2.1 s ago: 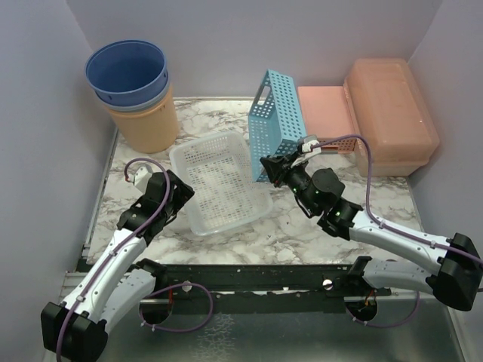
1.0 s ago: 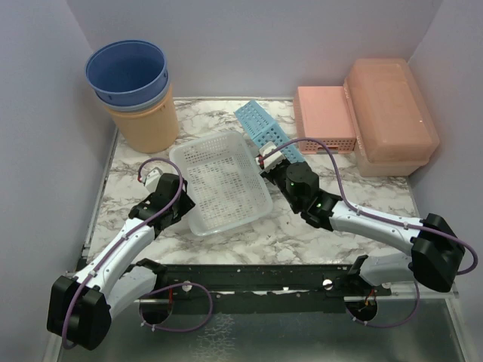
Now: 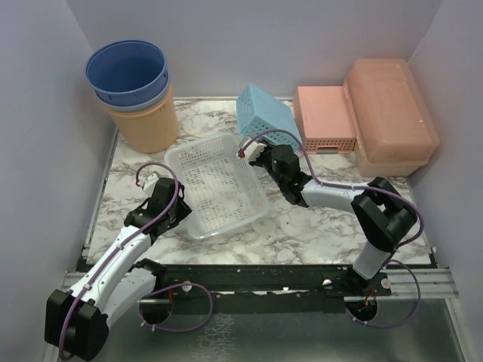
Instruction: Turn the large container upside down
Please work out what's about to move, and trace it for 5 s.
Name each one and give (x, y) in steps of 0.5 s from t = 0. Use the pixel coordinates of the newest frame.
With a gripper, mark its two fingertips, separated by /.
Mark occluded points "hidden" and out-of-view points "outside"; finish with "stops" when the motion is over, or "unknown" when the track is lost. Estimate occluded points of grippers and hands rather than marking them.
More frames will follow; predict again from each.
white perforated tray: (217, 186) (215, 187) (211, 189) (211, 189) (211, 189) (211, 189) (211, 189) (210, 189) (209, 191) stops
robot's left gripper: (182, 212)/(188, 207) (181, 216)/(187, 209) (172, 216)/(177, 209) (168, 214)/(172, 206) (166, 217)/(171, 209) stops
robot's right gripper: (259, 143)/(261, 140) (257, 143)/(259, 141) (256, 153)/(257, 151) (258, 151)/(259, 149) (258, 154)/(262, 148) (258, 154)/(266, 142) (259, 154)/(270, 140) (235, 115)/(254, 108) (237, 133)/(255, 126) (245, 133)/(264, 126) (247, 132)/(267, 126)

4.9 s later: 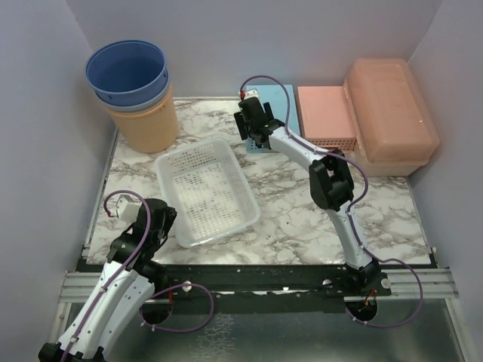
white perforated tray: (208, 192) (208, 192) (208, 192) (208, 192) (207, 192) (207, 192) (205, 192) (205, 192) (205, 196) (220, 189) (235, 182)
robot's left gripper: (166, 219)/(172, 209) (167, 220)/(173, 209) (168, 219)/(173, 209) (171, 216)/(175, 210) (171, 217)/(175, 210) (172, 217)/(176, 210) (172, 217)/(176, 211) (172, 218)/(176, 211) (170, 221)/(178, 207) (161, 214)/(173, 194) (145, 200)/(162, 181)
robot's right gripper: (248, 131)/(267, 125) (245, 136)/(265, 130) (237, 179)/(249, 179) (242, 191)/(252, 194) (242, 190)/(247, 194) (239, 187)/(245, 192) (236, 178)/(239, 181) (238, 181)/(238, 181) (239, 181)/(239, 181) (248, 175)/(249, 175) (268, 167)/(268, 167)

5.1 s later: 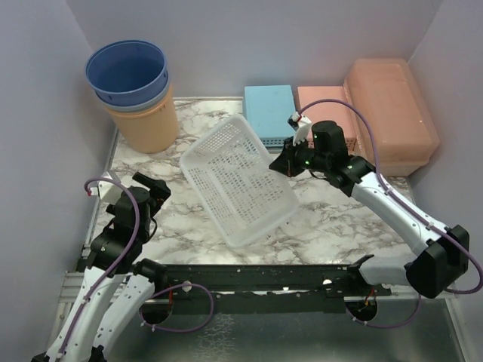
white perforated tray: (239, 181) (250, 178) (261, 175) (272, 168) (279, 161) (274, 169) (264, 184) (260, 193) (259, 199) (258, 203) (258, 205)
robot's left gripper: (145, 200)/(162, 181) (144, 203)/(165, 185) (144, 202)/(165, 185) (145, 203)/(165, 186) (145, 204)/(165, 187) (144, 204)/(165, 187) (144, 204)/(165, 187) (144, 204)/(165, 187) (144, 204)/(165, 187) (145, 204)/(166, 187) (167, 200)/(189, 187)
robot's right gripper: (272, 165)/(273, 164) (284, 160)/(284, 160) (287, 158)/(288, 158) (289, 153)/(290, 152) (289, 165)/(289, 165) (278, 186)/(278, 186) (269, 215)/(269, 215) (267, 230)/(267, 230) (264, 237)/(264, 237) (259, 248)/(259, 248) (254, 226)/(255, 221)

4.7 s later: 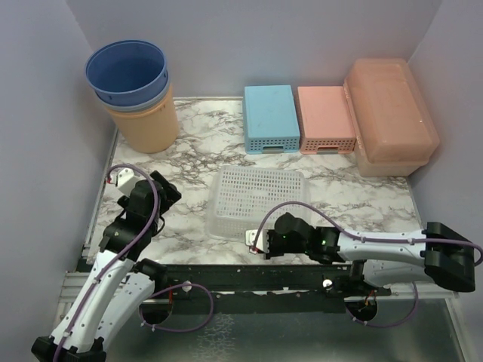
white perforated tray: (258, 204) (258, 205) (258, 205) (261, 206) (271, 211) (282, 221) (282, 221) (282, 221) (308, 218) (316, 218) (324, 218)
robot's left gripper: (152, 202)/(173, 186) (174, 197)/(197, 185) (193, 190)/(215, 180) (212, 190)/(231, 184) (234, 195)/(251, 192) (230, 192)/(252, 187) (163, 197)/(186, 182) (165, 206)/(186, 189) (166, 207)/(186, 190) (170, 206)/(189, 189) (170, 205)/(189, 188)
robot's right gripper: (256, 243)/(256, 243) (258, 214)/(269, 198) (270, 174)/(297, 174) (280, 174)/(301, 182) (290, 173)/(311, 183) (288, 173)/(310, 182) (253, 188)/(281, 190) (241, 204)/(268, 203) (268, 216)/(295, 208) (262, 209)/(289, 202) (274, 199)/(299, 195)

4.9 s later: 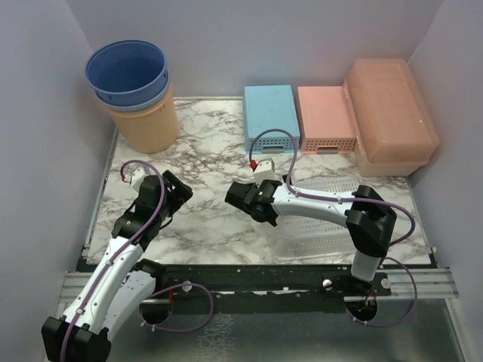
white perforated tray: (320, 218) (336, 218) (337, 218) (352, 223) (363, 223) (361, 222) (364, 222) (373, 221) (382, 219) (384, 217) (385, 216)
robot's left gripper: (170, 205)/(189, 188) (170, 206)/(189, 189) (170, 206)/(189, 189) (170, 206)/(190, 188) (182, 201)/(201, 186) (241, 208)/(260, 200) (306, 221)/(323, 217) (329, 226)/(344, 220) (339, 224)/(354, 219) (336, 212)/(350, 208) (336, 207)/(351, 203)
robot's right gripper: (268, 201)/(293, 196) (289, 193)/(315, 191) (278, 204)/(306, 200) (307, 218)/(335, 217) (321, 213)/(350, 218) (314, 187)/(343, 197) (302, 159)/(330, 170) (295, 161)/(324, 169) (295, 161)/(323, 169) (293, 161)/(321, 168) (289, 159)/(318, 166)

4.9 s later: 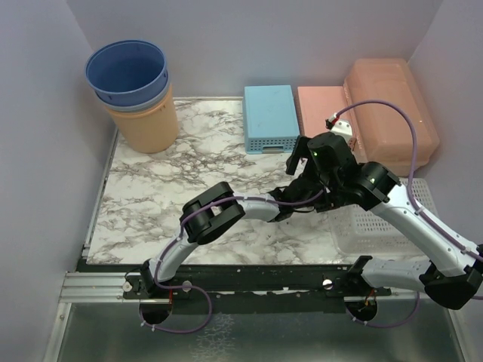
stack of nested blue and orange buckets: (136, 100) (136, 100) (136, 100) (136, 100) (136, 100) (136, 100) (136, 100) (136, 100) (149, 104) (169, 111) (184, 120)
robot's left gripper: (339, 205)/(354, 201) (316, 216)/(333, 213) (264, 189)/(286, 184) (173, 138)/(197, 124) (111, 104)/(135, 84) (90, 109)/(109, 87) (89, 92)/(107, 75) (97, 97)/(111, 87) (104, 93)/(107, 91) (120, 92)/(120, 92) (148, 98)/(148, 98)
robot's right gripper: (290, 160)/(319, 167) (284, 154)/(313, 160) (286, 149)/(314, 156) (273, 177)/(299, 182) (267, 183)/(293, 186) (265, 185)/(291, 188) (264, 185)/(290, 188) (264, 185)/(290, 188) (264, 185)/(290, 188) (264, 183)/(290, 186) (274, 168)/(300, 174)

